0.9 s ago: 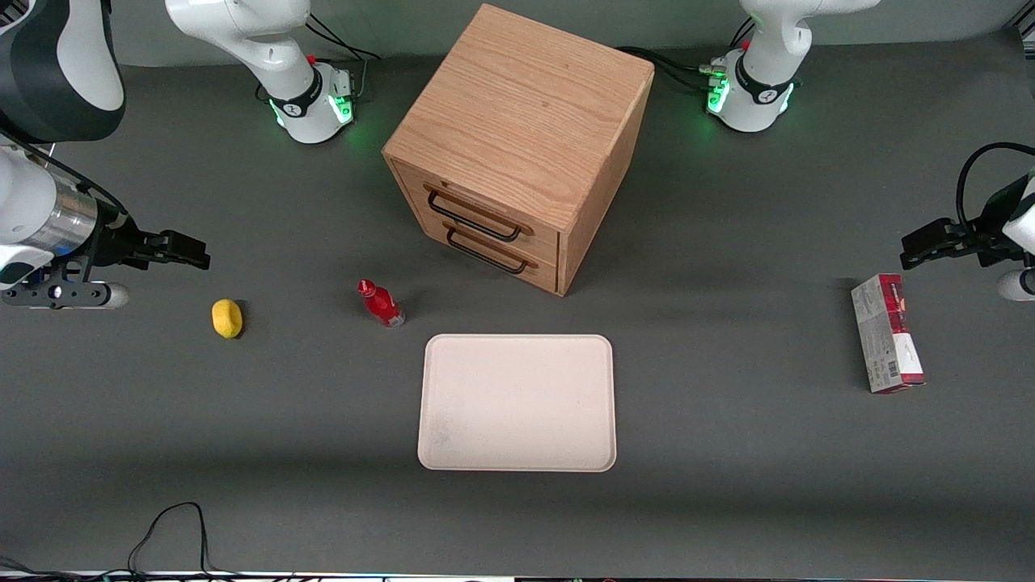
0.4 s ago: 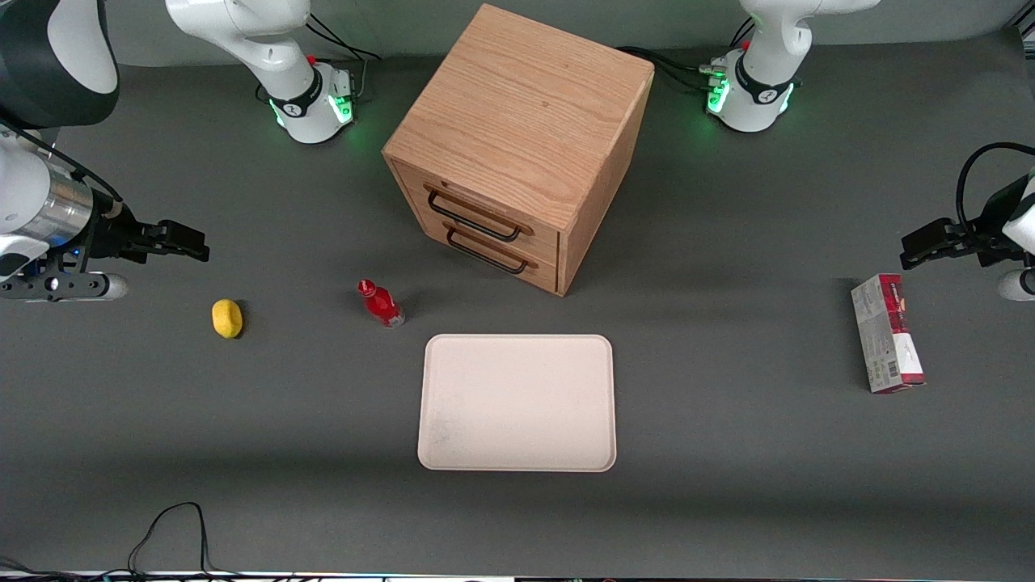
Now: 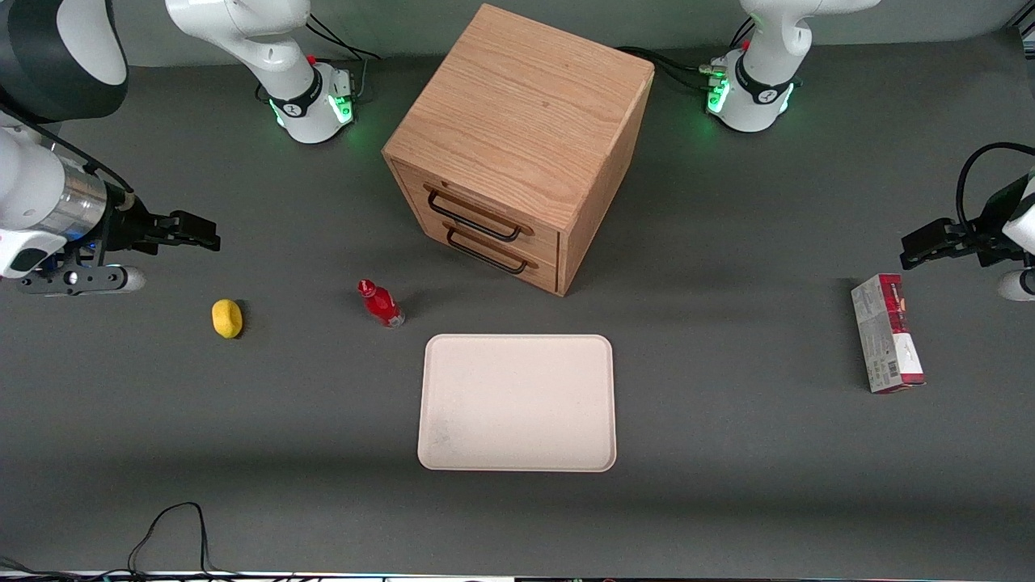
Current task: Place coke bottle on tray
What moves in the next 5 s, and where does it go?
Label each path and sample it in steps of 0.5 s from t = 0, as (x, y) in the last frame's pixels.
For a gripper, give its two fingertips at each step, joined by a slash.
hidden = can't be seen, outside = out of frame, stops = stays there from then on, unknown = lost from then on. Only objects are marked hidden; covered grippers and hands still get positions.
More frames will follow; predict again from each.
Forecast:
red coke bottle: (382, 304) (382, 304) (382, 304) (382, 304) (382, 304) (382, 304) (382, 304) (382, 304) (378, 302) (361, 293) (348, 294)
gripper: (159, 248)/(216, 245) (207, 234)/(267, 229) (276, 216)/(338, 213) (307, 250)/(362, 249) (339, 273)/(387, 272) (344, 279)/(391, 277) (343, 285)/(389, 284) (346, 288)/(388, 287) (361, 289)/(376, 289) (357, 286)/(372, 286) (300, 253)/(319, 253)

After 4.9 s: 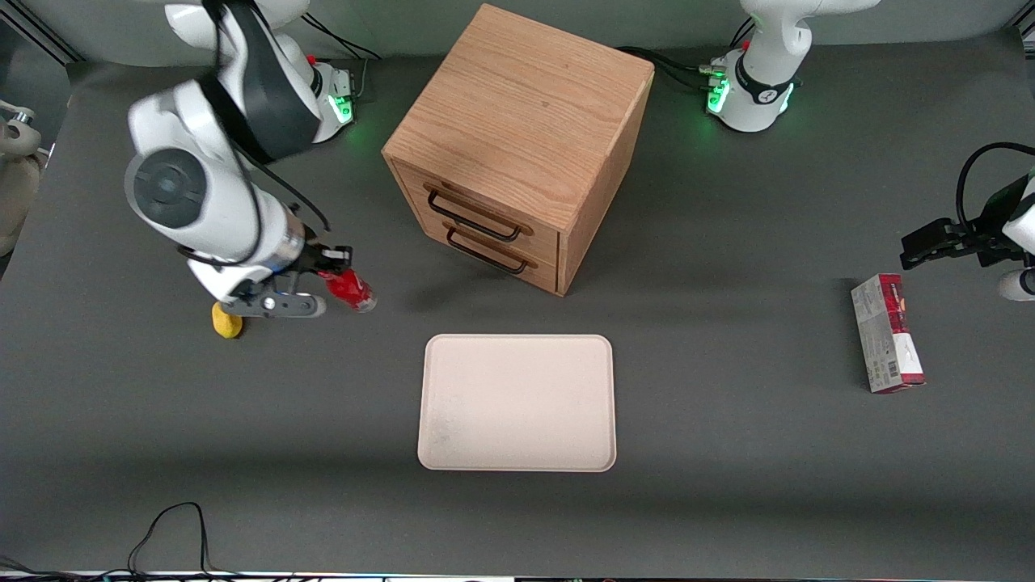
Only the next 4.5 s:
red coke bottle: (349, 286) (345, 313) (362, 360) (421, 436) (431, 431) (438, 427) stops
gripper: (321, 269)/(339, 269) (264, 239)/(284, 240) (333, 346)/(351, 349) (392, 417)/(407, 423) (420, 422)/(434, 428) (416, 408)/(431, 414) (407, 403)/(439, 414) (395, 395)/(441, 411) (325, 354)/(379, 359) (167, 275)/(226, 267)

